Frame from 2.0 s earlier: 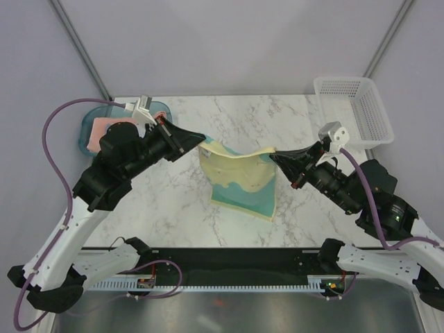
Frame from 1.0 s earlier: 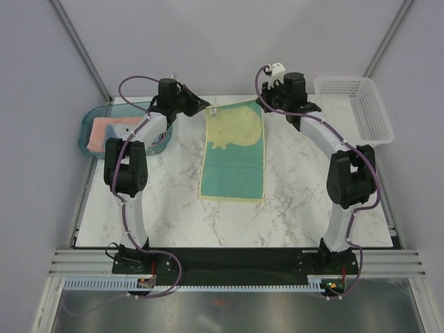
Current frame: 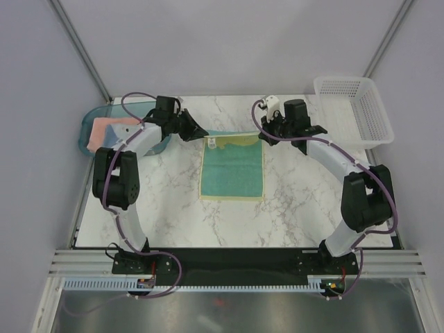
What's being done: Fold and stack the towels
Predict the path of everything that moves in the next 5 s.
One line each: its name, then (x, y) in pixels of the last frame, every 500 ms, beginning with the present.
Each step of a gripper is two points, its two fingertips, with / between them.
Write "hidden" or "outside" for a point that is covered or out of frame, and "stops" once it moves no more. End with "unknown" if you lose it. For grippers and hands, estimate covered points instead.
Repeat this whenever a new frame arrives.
yellow and teal towel: (232, 166) (232, 169) (232, 172) (232, 173) (232, 174) (233, 178) stops
robot's left gripper: (207, 134)/(207, 134) (205, 153)/(205, 153) (206, 172)/(206, 172) (210, 174)/(210, 174) (207, 184)/(207, 184) (207, 191)/(208, 191) (197, 190)/(204, 187) (198, 192)/(206, 190) (202, 195)/(209, 193) (205, 196)/(205, 196) (207, 195)/(207, 195)
robot's right gripper: (261, 136)/(261, 136) (261, 159)/(261, 159) (263, 172)/(263, 172) (267, 169)/(267, 169) (264, 188)/(264, 188) (264, 199)/(264, 199) (259, 201)/(267, 199) (267, 186)/(275, 188) (266, 198)/(272, 202) (266, 198)/(273, 203) (268, 202)/(269, 203)

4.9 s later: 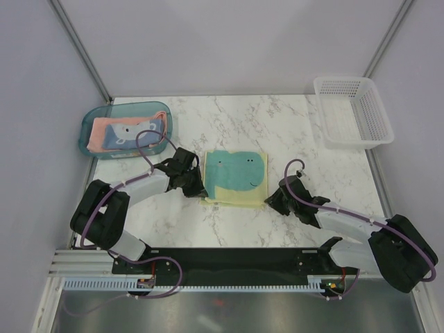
yellow and teal towel: (235, 179) (236, 179) (236, 179) (236, 179) (236, 179) (235, 179) (234, 183) (233, 184) (232, 186) stops
robot's left gripper: (207, 195)/(207, 195) (207, 194)/(207, 194) (212, 190)/(212, 190) (212, 188)/(212, 188) (212, 186)/(212, 186) (205, 191)/(205, 191) (201, 202)/(201, 202) (201, 201)/(201, 201) (199, 210)/(199, 210) (200, 211)/(202, 210) (195, 193)/(204, 190)
robot's right gripper: (266, 201)/(269, 204) (269, 201)/(270, 201) (266, 202)/(271, 206) (267, 201)/(268, 202) (268, 197)/(268, 197) (261, 199)/(261, 199) (265, 207)/(265, 207) (263, 205)/(263, 205) (264, 211)/(264, 211) (262, 213)/(263, 214) (259, 195)/(269, 197)

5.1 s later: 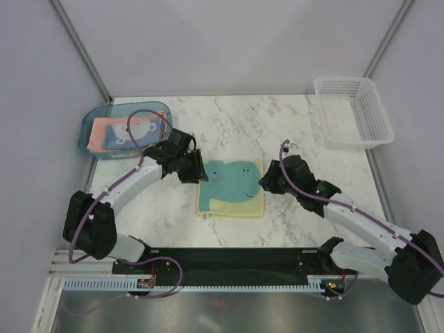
yellow and teal towel: (231, 189) (231, 189) (231, 189) (231, 189) (231, 189) (231, 187) (231, 184) (232, 182) (232, 182) (232, 181) (234, 178)
robot's left gripper: (199, 181)/(207, 179) (201, 165)/(205, 164) (202, 165)/(209, 163) (201, 155)/(210, 156) (202, 158)/(206, 158) (206, 159)/(207, 159) (206, 153)/(206, 153) (201, 149)/(207, 150) (202, 151)/(207, 152) (204, 156)/(204, 156) (203, 151)/(203, 151)
robot's right gripper: (260, 182)/(265, 183) (257, 164)/(257, 164) (255, 164)/(259, 164) (256, 162)/(265, 160) (258, 163)/(263, 163) (258, 162)/(262, 162) (262, 161)/(262, 161) (262, 158)/(262, 158) (261, 157)/(261, 157) (261, 157)/(261, 157) (263, 148)/(263, 148)

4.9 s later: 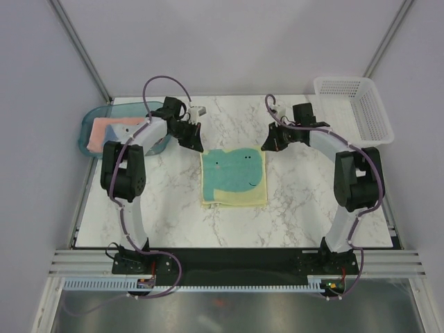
yellow and teal towel: (234, 178) (237, 183) (237, 186) (238, 188) (238, 191) (239, 191) (239, 192) (239, 193) (239, 194) (237, 192) (236, 191)
robot's left gripper: (203, 151)/(203, 151) (205, 170)/(205, 170) (209, 173)/(209, 173) (206, 178)/(206, 178) (207, 193)/(207, 193) (205, 198)/(205, 198) (200, 203)/(206, 206) (212, 191)/(219, 193) (209, 198)/(218, 199) (209, 185)/(219, 186) (213, 169)/(225, 170)
robot's right gripper: (263, 149)/(263, 149) (266, 161)/(266, 161) (269, 158)/(269, 158) (269, 166)/(269, 166) (268, 179)/(268, 179) (268, 190)/(269, 190) (269, 197)/(276, 197) (263, 177)/(269, 178) (265, 192)/(268, 193) (258, 179)/(261, 181) (259, 169)/(263, 171)

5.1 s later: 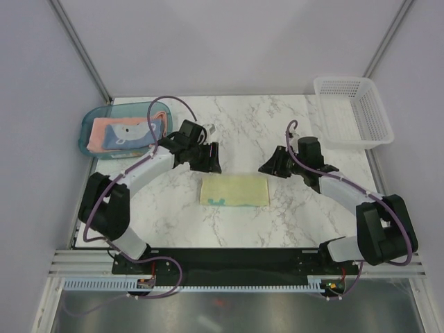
yellow and teal towel: (235, 190) (235, 190) (235, 190) (236, 187) (224, 165) (193, 139) (160, 128) (144, 127) (139, 128) stops
robot's left gripper: (209, 170)/(220, 171) (200, 187)/(206, 187) (202, 191)/(212, 190) (213, 194)/(213, 194) (209, 151)/(209, 151) (169, 128)/(169, 128) (133, 128)/(133, 128) (121, 127)/(121, 127) (109, 131)/(109, 131) (107, 139)/(116, 138) (112, 123)/(134, 120)
robot's right gripper: (259, 170)/(263, 171) (255, 196)/(258, 197) (256, 200)/(259, 201) (256, 194)/(260, 194) (254, 175)/(266, 175) (254, 176)/(267, 175) (253, 179)/(267, 178) (253, 180)/(267, 179) (253, 180)/(267, 180) (253, 180)/(267, 180) (255, 177)/(270, 177)

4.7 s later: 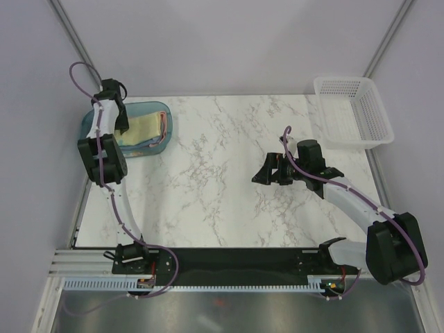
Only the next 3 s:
robot's left gripper: (106, 134)/(121, 133) (118, 120)/(140, 117) (126, 130)/(126, 130) (113, 133)/(113, 133) (111, 132)/(111, 132) (150, 112)/(162, 108) (194, 128)/(213, 135)
robot's right gripper: (253, 180)/(268, 179) (255, 170)/(271, 170) (256, 161)/(272, 161) (255, 159)/(271, 160) (254, 160)/(271, 161) (259, 158)/(276, 160) (277, 140)/(299, 142)

